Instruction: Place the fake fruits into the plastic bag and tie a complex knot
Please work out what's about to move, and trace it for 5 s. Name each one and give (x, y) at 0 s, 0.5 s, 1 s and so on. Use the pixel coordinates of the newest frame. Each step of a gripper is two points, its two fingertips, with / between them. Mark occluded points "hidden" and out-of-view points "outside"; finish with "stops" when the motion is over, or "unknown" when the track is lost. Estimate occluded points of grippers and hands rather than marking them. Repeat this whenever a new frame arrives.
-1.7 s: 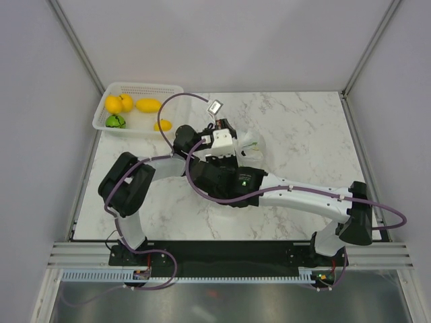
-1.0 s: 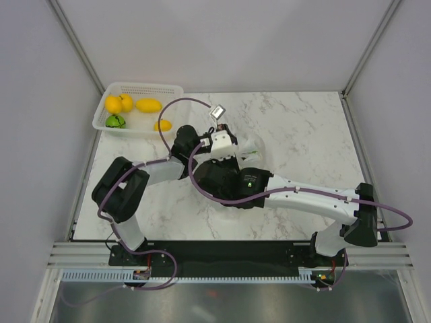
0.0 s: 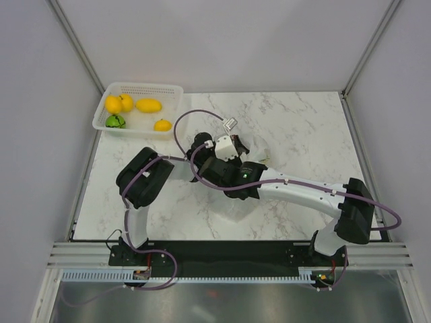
robot's left gripper: (262, 160)/(262, 160) (258, 155)/(258, 155) (260, 145)/(260, 145) (259, 140)/(259, 140) stops
robot's right gripper: (235, 170)/(235, 170) (232, 164)/(232, 164) (231, 157)/(231, 157) (230, 153)/(230, 153) (225, 161)/(229, 160) (220, 162)/(240, 157) (224, 156)/(245, 150) (264, 141)/(268, 141) (257, 163)/(258, 163) (258, 152)/(262, 152) (255, 146)/(262, 145)

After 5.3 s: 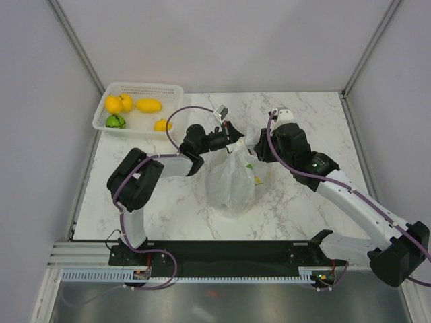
robot's left gripper: (258, 144)/(258, 144) (260, 144)/(260, 144) (261, 144)/(261, 144) (262, 144)/(262, 144) (260, 147)/(260, 147) (260, 148)/(260, 148) (261, 151)/(261, 151) (265, 153)/(265, 153) (268, 154)/(268, 154) stops
robot's right gripper: (255, 147)/(261, 146) (256, 147)/(264, 146) (257, 146)/(267, 144) (257, 146)/(267, 143) (254, 139)/(266, 135) (256, 138)/(265, 137) (251, 138)/(254, 137) (248, 134)/(252, 133) (250, 132)/(259, 131) (269, 138)/(279, 137) (268, 166)/(269, 166)

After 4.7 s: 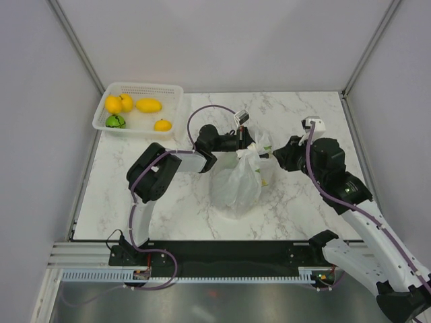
robot's left gripper: (269, 155)/(269, 155) (268, 156)/(268, 156) (267, 157)/(267, 157) (265, 157)/(265, 157) (266, 157)/(266, 157) (265, 156)/(265, 156) (263, 157)/(263, 157) (259, 157)/(259, 156) (253, 153)/(253, 152) (254, 153)/(254, 152) (262, 152)/(262, 152)
robot's right gripper: (274, 152)/(277, 151) (262, 165)/(264, 165) (265, 163)/(268, 163) (263, 156)/(269, 155) (260, 153)/(266, 153) (257, 151)/(262, 151) (259, 149)/(259, 149) (263, 144)/(263, 144) (265, 141)/(265, 141) (262, 142)/(262, 142) (265, 147)/(266, 147)

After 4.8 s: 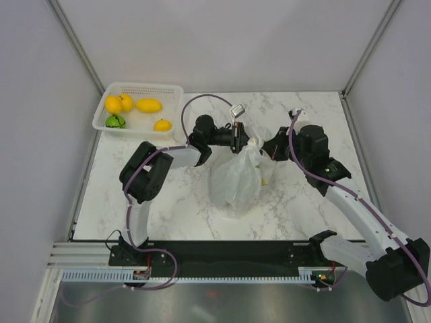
white plastic bag with lemon print: (241, 174) (241, 174) (240, 174) (237, 170) (233, 164) (231, 152) (234, 139) (241, 146) (244, 153) (240, 155) (236, 157)
robot's left gripper: (262, 152)/(262, 152) (256, 150)/(256, 150) (249, 137)/(249, 137) (240, 134)/(240, 134) (229, 132)/(229, 132) (208, 126)/(208, 126) (187, 106)/(189, 106) (182, 99)/(197, 103) (199, 102)/(219, 114) (218, 116)/(231, 122) (197, 108)/(197, 108)
robot's right gripper: (262, 145)/(262, 145) (267, 149)/(279, 147) (254, 147)/(270, 141) (251, 140)/(268, 133) (253, 130)/(273, 118) (260, 105)/(260, 105) (279, 105)/(279, 105) (261, 133)/(277, 130) (253, 127)/(276, 118) (251, 121)/(255, 118) (294, 107)/(294, 107)

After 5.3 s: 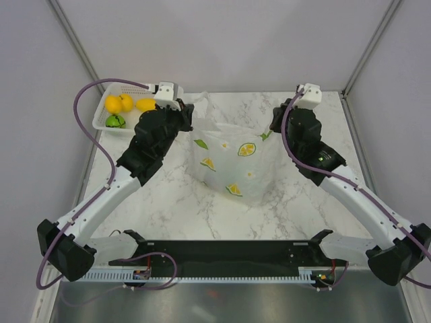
robot's left gripper: (191, 104)/(192, 104) (181, 103)/(202, 103) (183, 101)/(206, 102) (185, 104)/(207, 106) (197, 77)/(220, 81) (240, 91)/(259, 95) (250, 104)/(266, 107) (259, 110)/(259, 110) (264, 108)/(264, 108) (266, 106)/(266, 106) (267, 105)/(267, 105)
robot's right gripper: (276, 108)/(276, 108) (269, 108)/(293, 113) (259, 130)/(282, 127) (255, 136)/(276, 130) (253, 136)/(268, 130) (254, 134)/(268, 128) (255, 135)/(269, 129) (254, 140)/(272, 131) (250, 144)/(266, 134) (245, 139)/(259, 129) (247, 132)/(249, 130)

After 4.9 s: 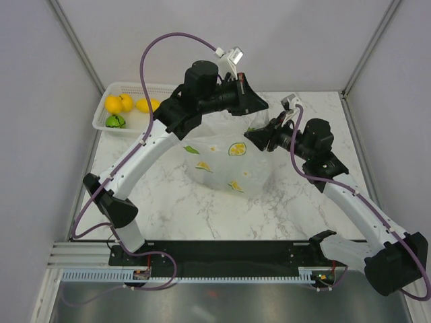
white plastic bag with lemon print: (228, 153) (230, 155) (232, 156) (232, 158) (232, 159) (233, 159) (234, 159) (237, 158) (234, 160) (236, 166) (240, 169)
robot's left gripper: (267, 105)/(267, 105) (230, 84)/(247, 80) (158, 85)/(179, 86) (179, 123)/(187, 132) (185, 120)/(186, 139) (201, 115)/(199, 136) (225, 119)/(220, 138) (232, 130)/(232, 130) (225, 137)/(225, 137) (236, 148)/(236, 148) (242, 155)/(242, 155)
robot's right gripper: (245, 133)/(251, 130) (252, 133)/(252, 133) (254, 138)/(254, 138) (251, 139)/(251, 139) (250, 136)/(250, 136) (250, 135)/(250, 135) (250, 135)/(250, 135) (251, 135)/(251, 135) (252, 138)/(252, 138) (247, 143)/(247, 143) (248, 148)/(250, 147)

